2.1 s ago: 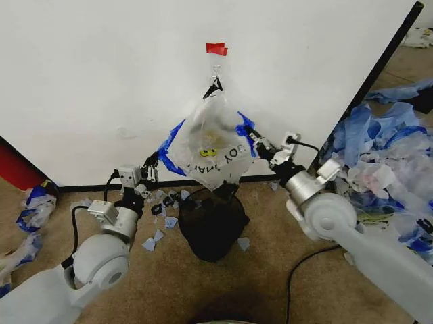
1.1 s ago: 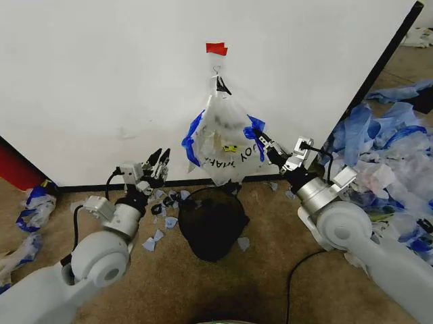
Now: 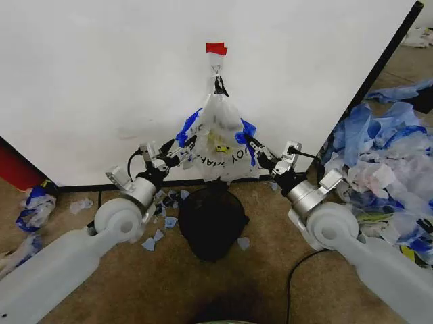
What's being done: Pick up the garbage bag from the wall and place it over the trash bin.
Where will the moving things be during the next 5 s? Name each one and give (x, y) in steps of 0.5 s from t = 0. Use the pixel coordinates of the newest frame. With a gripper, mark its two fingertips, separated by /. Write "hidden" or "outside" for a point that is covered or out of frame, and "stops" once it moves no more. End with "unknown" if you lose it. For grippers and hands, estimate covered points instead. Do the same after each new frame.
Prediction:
translucent plastic bag with blue handles: (219, 140) (218, 140) (216, 140) (214, 140) (211, 140) (208, 144) (205, 153) (205, 160) (205, 164) (202, 169) (200, 170)
robot's left gripper: (175, 139)/(195, 136) (170, 137)/(190, 133) (168, 139)/(187, 135) (169, 136)/(181, 134) (170, 133)/(171, 133) (163, 140)/(163, 140) (161, 149)/(161, 149) (162, 160)/(162, 160) (161, 161)/(161, 161) (158, 170)/(158, 170) (152, 164)/(153, 164)
robot's right gripper: (247, 135)/(247, 135) (245, 136)/(245, 136) (245, 138)/(245, 138) (245, 141)/(245, 141) (245, 143)/(245, 143) (242, 154)/(242, 154) (242, 162)/(242, 162) (240, 167)/(240, 167) (240, 166)/(240, 166) (236, 174)/(236, 174) (238, 163)/(238, 163)

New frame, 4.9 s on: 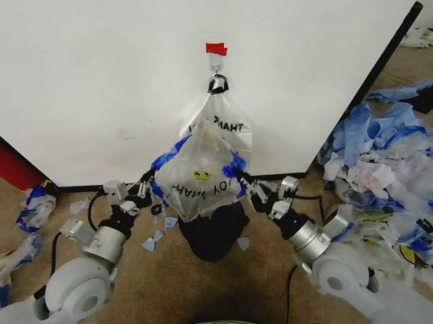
translucent plastic bag with blue handles: (200, 173) (198, 157) (197, 173) (201, 191) (196, 187) (196, 185) (195, 181) (188, 165) (198, 179) (204, 205) (211, 218)
robot's left gripper: (154, 168)/(154, 168) (144, 151)/(144, 151) (135, 172)/(135, 172) (148, 193)/(148, 193) (140, 198)/(140, 198) (139, 199)/(139, 199) (132, 171)/(132, 171) (115, 152)/(115, 152) (131, 187)/(131, 187) (154, 212)/(154, 212) (171, 227)/(171, 227)
robot's right gripper: (237, 169)/(237, 169) (243, 149)/(243, 149) (242, 164)/(242, 164) (247, 177)/(247, 177) (250, 181)/(250, 181) (254, 177)/(254, 177) (246, 176)/(246, 176) (248, 159)/(248, 159) (252, 164)/(252, 164) (252, 190)/(252, 190) (261, 205)/(261, 205)

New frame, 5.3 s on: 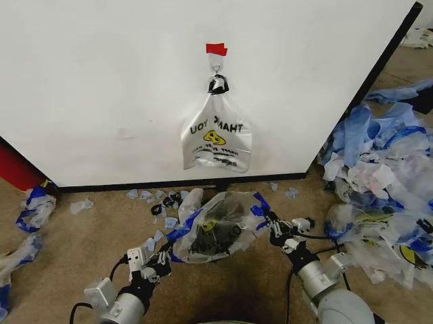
translucent plastic bag with blue handles: (215, 226) (214, 230) (212, 234) (212, 223) (199, 198) (192, 191) (188, 176) (194, 178) (203, 184) (209, 191) (205, 205)
robot's left gripper: (173, 241)/(173, 241) (169, 246)/(169, 246) (170, 259)/(170, 259) (166, 237)/(166, 237) (128, 200)/(128, 200) (119, 187)/(119, 187) (103, 155)/(104, 155) (100, 154)/(101, 154) (121, 175)/(121, 175) (125, 180)/(125, 180) (142, 204)/(142, 204)
robot's right gripper: (265, 208)/(265, 208) (264, 222)/(264, 222) (264, 226)/(264, 226) (260, 207)/(260, 207) (262, 179)/(262, 179) (259, 179)/(259, 179) (260, 165)/(260, 165) (266, 156)/(266, 156) (276, 152)/(276, 152) (291, 158)/(291, 158) (272, 175)/(272, 175)

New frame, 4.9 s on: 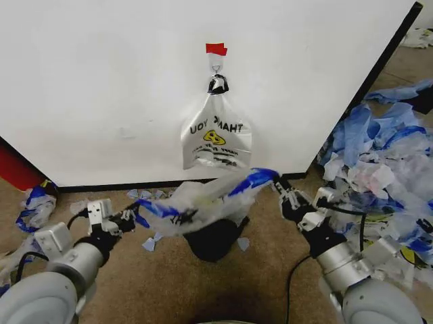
translucent plastic bag with blue handles: (205, 203) (204, 214) (202, 208) (207, 213) (208, 219) (209, 225) (208, 220) (204, 199) (205, 194) (203, 183) (201, 164)
robot's left gripper: (137, 199)/(137, 199) (146, 214)/(146, 214) (146, 203)/(146, 203) (159, 204)/(159, 204) (170, 206)/(170, 206) (172, 219)/(172, 219) (156, 190)/(156, 190) (143, 155)/(143, 155) (155, 165)/(155, 165) (138, 140)/(138, 140) (115, 114)/(115, 114)
robot's right gripper: (277, 171)/(277, 171) (269, 185)/(269, 185) (269, 177)/(269, 177) (266, 180)/(266, 180) (260, 192)/(260, 192) (262, 210)/(262, 210) (269, 188)/(269, 188) (269, 182)/(269, 182) (271, 187)/(271, 187) (274, 165)/(274, 165) (288, 141)/(288, 141)

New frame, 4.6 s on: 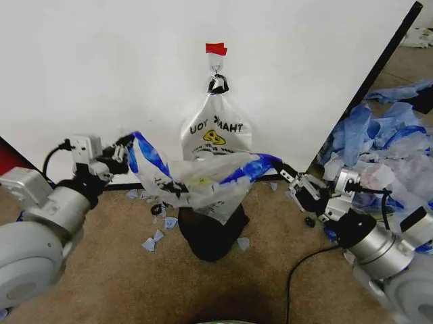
translucent plastic bag with blue handles: (202, 180) (201, 160) (207, 177) (213, 193) (211, 212) (212, 230) (213, 229) (213, 209) (220, 202) (223, 213) (219, 215)
robot's left gripper: (135, 134)/(135, 134) (112, 113)/(112, 113) (128, 147)/(129, 147) (156, 164)/(156, 164) (155, 188)/(155, 188) (171, 223)/(171, 223) (177, 231)/(177, 231) (163, 192)/(163, 192) (165, 197)/(165, 197) (170, 194)/(170, 194) (161, 192)/(161, 192)
robot's right gripper: (274, 161)/(274, 161) (288, 141)/(288, 141) (299, 144)/(299, 144) (285, 171)/(284, 171) (270, 192)/(270, 192) (267, 210)/(267, 210) (269, 223)/(269, 223) (282, 168)/(282, 168) (282, 163)/(282, 163) (281, 173)/(281, 173) (275, 174)/(275, 174)

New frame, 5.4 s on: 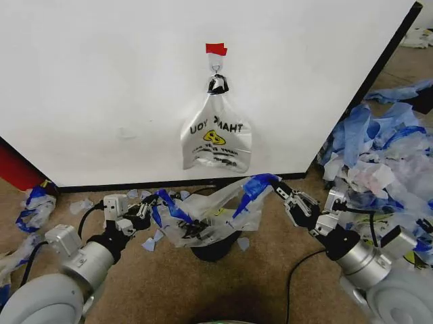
translucent plastic bag with blue handles: (212, 215) (205, 215) (206, 234) (207, 238) (206, 238) (209, 239) (210, 240) (210, 240) (210, 237) (210, 234) (208, 231)
robot's left gripper: (159, 192)/(159, 192) (151, 194)/(151, 194) (153, 217)/(153, 217) (156, 234)/(156, 234) (158, 241)/(158, 241) (168, 247)/(168, 247) (173, 240)/(173, 240) (168, 237)/(168, 237) (167, 229)/(167, 229) (166, 228)/(166, 228) (163, 228)/(163, 228)
robot's right gripper: (272, 178)/(272, 178) (267, 185)/(267, 185) (267, 216)/(267, 216) (267, 228)/(267, 228) (265, 234)/(265, 234) (266, 242)/(266, 242) (263, 240)/(263, 240) (259, 231)/(259, 231) (256, 225)/(256, 225) (259, 220)/(259, 220) (259, 213)/(259, 213)

